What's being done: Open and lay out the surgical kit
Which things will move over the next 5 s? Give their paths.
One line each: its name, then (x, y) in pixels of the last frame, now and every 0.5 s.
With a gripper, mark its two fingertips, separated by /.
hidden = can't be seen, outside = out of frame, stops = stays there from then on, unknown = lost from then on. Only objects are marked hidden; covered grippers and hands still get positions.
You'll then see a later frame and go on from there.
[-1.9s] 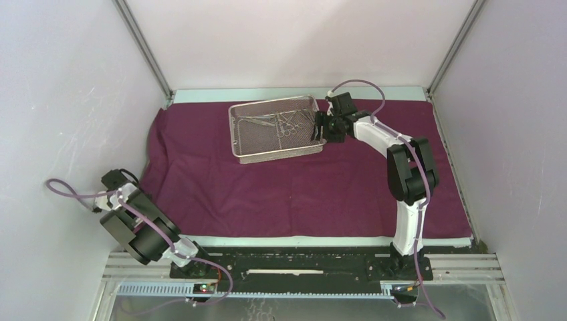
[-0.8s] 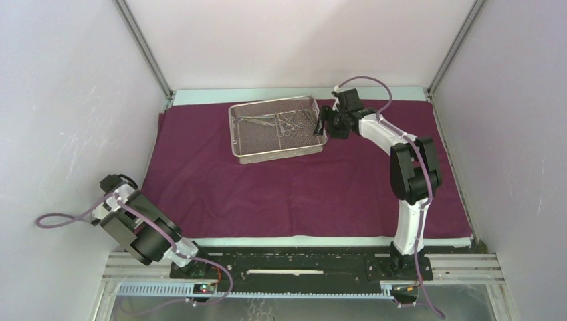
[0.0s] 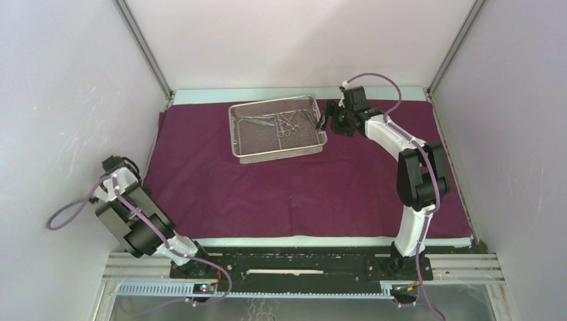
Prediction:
left gripper: (136, 200)/(151, 192) (146, 160)/(165, 142) (174, 160)/(199, 135) (186, 165)/(213, 143) (195, 188)/(219, 168) (205, 201)/(227, 183) (210, 213)/(230, 195) (207, 225)/(229, 205) (203, 148)/(227, 133) (216, 134)/(234, 122) (220, 136)/(230, 130)
right gripper: (317, 129)/(324, 130) (343, 131)/(358, 138) (372, 143)/(389, 160) (389, 149)/(409, 171) (381, 159)/(402, 178) (351, 178)/(372, 188) (349, 201)/(370, 210) (352, 213)/(373, 221) (331, 135)/(348, 140) (314, 125)/(327, 129) (309, 130)/(317, 131)

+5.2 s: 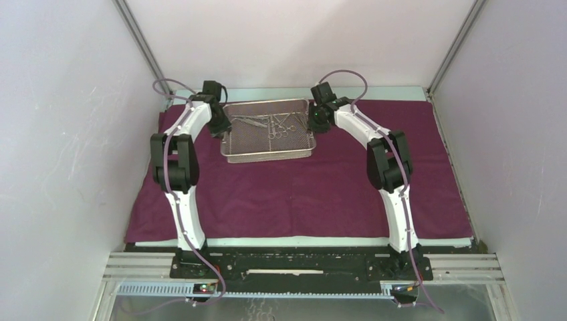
wire mesh tray: (268, 131) (238, 138) (223, 138) (217, 137) stops
thin metal tweezers: (272, 126) (246, 134) (232, 133) (228, 133) (225, 132) (225, 132) (225, 132) hidden hidden (225, 132) (225, 132)
ring-handled scissors and clamps: (281, 127) (254, 135) (239, 134) (235, 134) (233, 134) (233, 134) (233, 134) (233, 134) hidden (233, 134) (233, 134)
long flat steel forceps: (250, 121) (226, 127) (212, 126) (207, 125) stops
left gripper: (221, 137)/(228, 133) (192, 141)/(199, 136) (177, 134)/(185, 129) (174, 130)/(186, 123) (174, 126)/(191, 118) (181, 121)/(202, 109) (195, 126)/(218, 114) (217, 145)/(241, 136) (230, 152)/(254, 145) (230, 138)/(249, 131) (235, 123)/(251, 116)
right gripper: (308, 132)/(314, 132) (280, 144)/(286, 144) (265, 143)/(271, 143) (256, 140)/(267, 141) (252, 136)/(267, 138) (260, 130)/(278, 131) (274, 136)/(294, 137) (297, 158)/(316, 159) (298, 184)/(315, 182) (293, 193)/(309, 190) (299, 181)/(317, 180)

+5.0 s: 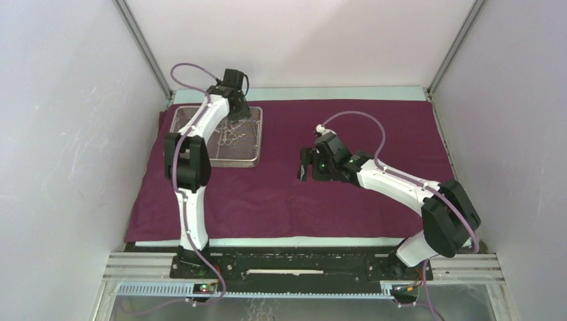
ring-handled scissors and clamps: (233, 134) (233, 134) (233, 134) (234, 134) (231, 136) (224, 140) stops
left gripper: (235, 122)/(251, 116) (241, 125)/(255, 119) (245, 127)/(257, 121) (247, 128)/(257, 123) (245, 127)/(254, 123) (233, 124)/(245, 119) (228, 128)/(241, 123) (225, 132)/(237, 127) (222, 136)/(234, 132) (222, 146)/(236, 140) (219, 146)/(233, 141)
right gripper: (299, 181)/(317, 180) (302, 179)/(320, 178) (304, 177)/(322, 176) (305, 176)/(322, 175) (305, 175)/(322, 175) (301, 178)/(320, 177) (290, 175)/(309, 174) (278, 171)/(297, 170) (268, 169)/(287, 167) (268, 171)/(286, 169) (270, 173)/(288, 170)

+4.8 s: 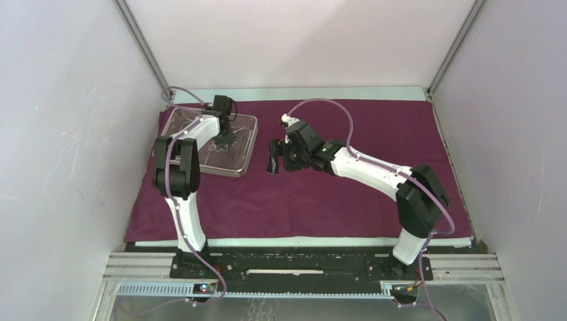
thin metal tweezers: (219, 137) (219, 137) (219, 137) (219, 137) (219, 137) (219, 137) (222, 129) (260, 132) (301, 146) (318, 164) (319, 167)
left gripper: (221, 147)/(235, 142) (215, 144)/(229, 140) (215, 145)/(227, 141) (216, 146)/(225, 143) (220, 145)/(224, 143) (218, 139)/(222, 137) (218, 122)/(222, 120) (256, 125)/(261, 123) (298, 140)/(302, 138) (314, 159)/(319, 158) (307, 155)/(317, 152)
right gripper: (269, 173)/(287, 170) (271, 174)/(289, 171) (271, 175)/(289, 171) (271, 175)/(289, 171) (272, 176)/(290, 172) (275, 172)/(293, 169) (294, 159)/(314, 159) (307, 152)/(325, 155) (321, 155)/(337, 159) (335, 166)/(351, 170) (334, 167)/(349, 171)

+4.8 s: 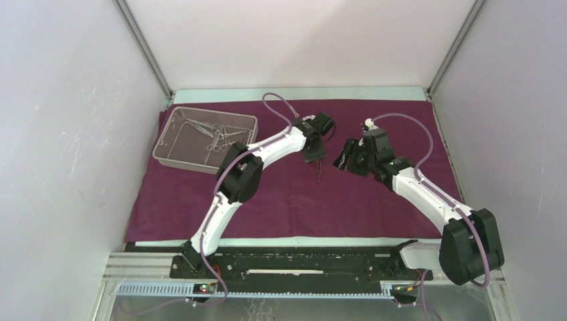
thin metal tweezers: (319, 167) (319, 167) (319, 167) (319, 167) (319, 167) (319, 167) (319, 167) (320, 168) (338, 171) (359, 175) (366, 178)
left gripper: (315, 161)/(322, 160) (291, 141)/(308, 136) (254, 135)/(270, 130) (235, 127)/(250, 122) (234, 122)/(247, 116) (230, 114)/(244, 108) (226, 108)/(243, 101) (227, 118)/(246, 111) (229, 136)/(250, 130) (233, 147)/(255, 140) (233, 149)/(256, 141)
right gripper: (336, 168)/(351, 172) (331, 167)/(346, 170) (329, 165)/(342, 168) (326, 165)/(338, 168) (323, 167)/(335, 169) (320, 164)/(330, 166) (317, 161)/(324, 162) (317, 165)/(322, 165) (335, 167)/(340, 167) (357, 169)/(361, 169) (363, 173)/(367, 173)

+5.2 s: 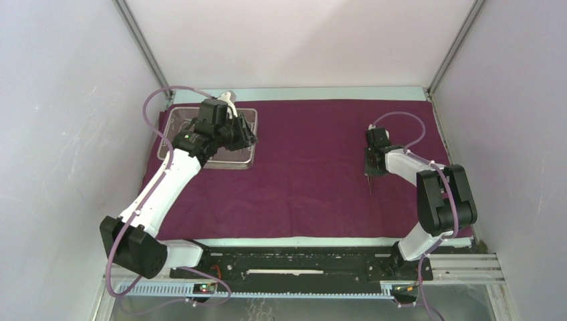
left gripper: (234, 150)/(257, 142) (233, 150)/(255, 142) (228, 151)/(248, 145) (223, 128)/(239, 122) (226, 126)/(240, 121) (229, 130)/(243, 126) (232, 133)/(246, 129) (234, 134)/(248, 130) (235, 135)/(247, 131) (237, 136)/(245, 132) (224, 124)/(231, 120)
right gripper: (366, 175)/(370, 175) (363, 174)/(372, 174) (356, 166)/(371, 168) (350, 164)/(368, 165) (350, 161)/(368, 164) (349, 161)/(367, 164) (347, 161)/(365, 164) (346, 161)/(364, 164) (345, 161)/(363, 164) (344, 161)/(362, 163) (339, 163)/(358, 165)

